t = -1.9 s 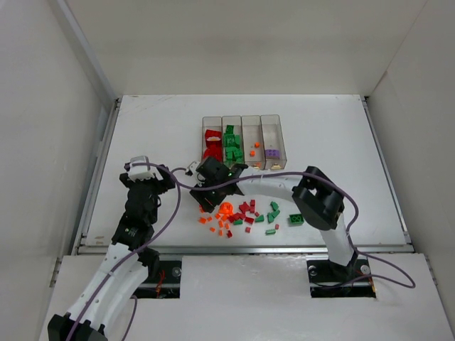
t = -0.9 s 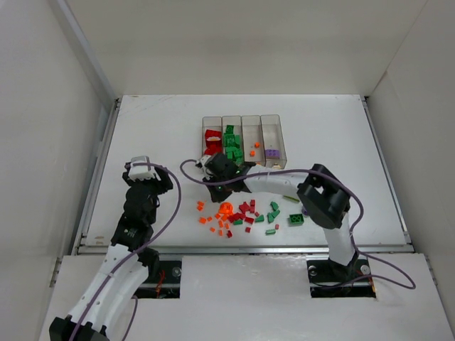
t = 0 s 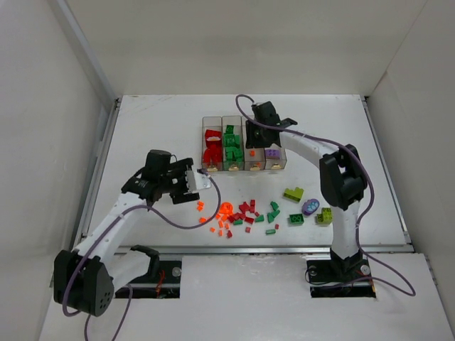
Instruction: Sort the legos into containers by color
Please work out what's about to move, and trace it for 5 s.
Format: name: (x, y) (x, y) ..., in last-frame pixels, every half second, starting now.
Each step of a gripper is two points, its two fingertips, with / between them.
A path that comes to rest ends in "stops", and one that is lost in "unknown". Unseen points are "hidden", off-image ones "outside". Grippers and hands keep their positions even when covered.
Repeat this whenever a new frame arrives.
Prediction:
small orange lego: (200, 203) hidden hidden hidden hidden hidden (252, 151) stops
small orange lego: (200, 208) hidden hidden hidden (200, 208) (200, 208) (200, 208) (200, 208) hidden hidden (193, 215)
robot's left gripper: (188, 171)/(191, 192) (201, 184)/(193, 201) (203, 195)/(196, 204) (203, 197)/(197, 205) (203, 201)/(201, 204) (227, 161)/(227, 164) (251, 142)/(252, 144) (249, 133)/(254, 148) (201, 179)/(193, 193) (205, 204)/(195, 213) (201, 206)/(199, 208)
robot's right gripper: (247, 146)/(255, 146) (247, 140)/(258, 139) (251, 143)/(261, 141) (254, 143)/(264, 142) (259, 149)/(269, 148) (265, 143)/(276, 143) (272, 136)/(282, 137) (271, 137)/(282, 138) (269, 139)/(279, 139) (267, 148)/(278, 147) (268, 149)/(279, 149)

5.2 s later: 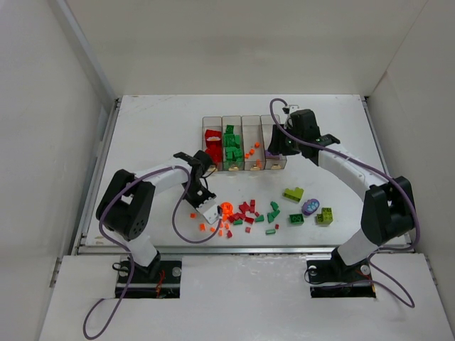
small orange lego: (193, 215) (192, 216) hidden hidden hidden hidden hidden hidden (255, 159) (254, 160) hidden
robot's left gripper: (201, 206)/(200, 207) (200, 195)/(189, 205) (197, 205)/(184, 217) (197, 215)/(190, 221) (199, 214)/(192, 221) (194, 217)/(192, 220) (199, 206)/(197, 209) (252, 140)/(252, 144) (257, 124)/(263, 145) (203, 114)/(220, 134) (146, 167)/(173, 164)
robot's right gripper: (268, 149)/(279, 148) (269, 151)/(279, 150) (269, 152)/(280, 151) (270, 158)/(281, 158) (270, 158)/(281, 158) (270, 158)/(281, 158) (270, 155)/(281, 155) (275, 129)/(287, 130) (275, 130)/(286, 130) (258, 154)/(274, 150) (233, 195)/(248, 187)

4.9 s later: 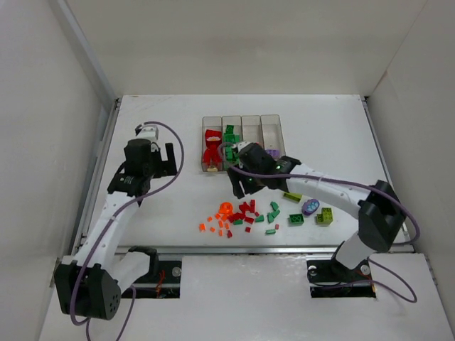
round orange lego: (226, 208) (226, 208) (226, 208) (226, 208) (236, 180) (245, 152) (251, 136) (250, 139) (250, 142) stops
robot's left gripper: (146, 165)/(174, 163) (148, 164)/(176, 162) (147, 165)/(175, 163) (147, 164)/(175, 162) (149, 165)/(176, 163) (148, 164)/(175, 162) (147, 165)/(174, 163) (146, 165)/(173, 163) (147, 164)/(174, 164) (156, 153)/(181, 166) (128, 158)/(158, 155)
robot's right gripper: (235, 192)/(250, 185) (226, 202)/(237, 198) (225, 204)/(232, 202) (227, 205)/(232, 204) (229, 206)/(229, 206) (224, 175)/(224, 175) (264, 133)/(264, 133) (257, 139)/(264, 139) (253, 145)/(268, 142) (248, 191)/(264, 179) (215, 217)/(227, 205)

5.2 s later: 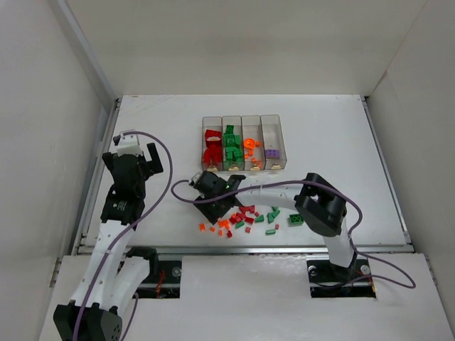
orange lego brick: (202, 227) (202, 227) (202, 227) (202, 227) (202, 227) (202, 227) hidden hidden hidden hidden (259, 157)
robot's left gripper: (123, 160)/(153, 154) (122, 161)/(152, 154) (124, 161)/(152, 154) (153, 157)/(176, 166) (190, 177)/(190, 202) (211, 200)/(201, 223) (206, 222)/(199, 235) (207, 222)/(204, 227) (206, 208)/(203, 214) (250, 147)/(252, 152) (254, 133)/(259, 144)
robot's right gripper: (211, 220)/(221, 210) (213, 216)/(218, 211) (217, 216)/(218, 215) (227, 176)/(229, 176) (251, 148)/(253, 148) (248, 149)/(261, 147) (254, 147)/(268, 145) (256, 155)/(270, 152) (258, 154)/(272, 153) (277, 134)/(290, 135) (277, 134)/(290, 135)

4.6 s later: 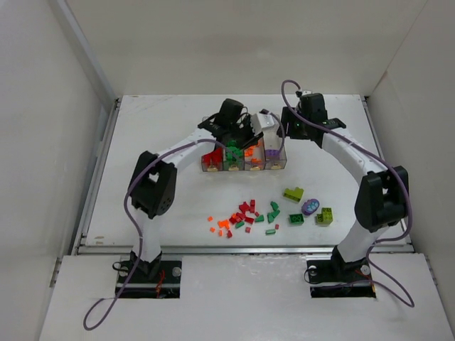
small orange lego: (210, 218) (210, 218) (210, 218) (210, 218) hidden hidden hidden hidden (259, 153) (259, 152) hidden
robot's left gripper: (256, 138)/(258, 143) (249, 136)/(256, 151) (179, 122)/(196, 128) (140, 178)/(155, 170) (136, 171)/(151, 164) (136, 171)/(151, 164) (137, 170)/(153, 163) (165, 164)/(180, 166) (206, 181)/(208, 198) (221, 214)/(211, 227) (218, 231)/(211, 237)
robot's right gripper: (277, 133)/(291, 134) (277, 134)/(291, 135) (241, 160)/(256, 154) (210, 218)/(222, 207) (209, 221)/(218, 213) (210, 218)/(212, 216) (214, 197)/(216, 196) (254, 132)/(257, 132) (248, 139)/(259, 136) (252, 145)/(264, 141) (257, 155)/(270, 151)

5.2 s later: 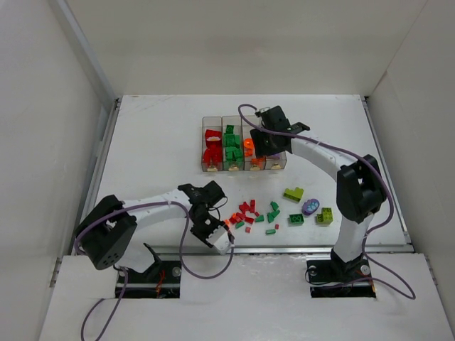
robot's left gripper: (215, 234)/(209, 240) (220, 229)/(214, 237) (216, 224)/(213, 228) (217, 221)/(213, 226) (213, 219)/(213, 220) (210, 207)/(206, 215) (207, 208)/(202, 217) (207, 214)/(206, 217) (232, 175)/(232, 177) (255, 143)/(256, 145) (246, 131)/(258, 151)
robot's right gripper: (257, 155)/(269, 151) (257, 154)/(269, 151) (258, 155)/(270, 151) (259, 155)/(271, 152) (259, 153)/(272, 150) (264, 145)/(276, 143) (264, 148)/(276, 146) (264, 148)/(276, 145) (270, 142)/(283, 141) (278, 133)/(291, 132) (281, 133)/(294, 132)

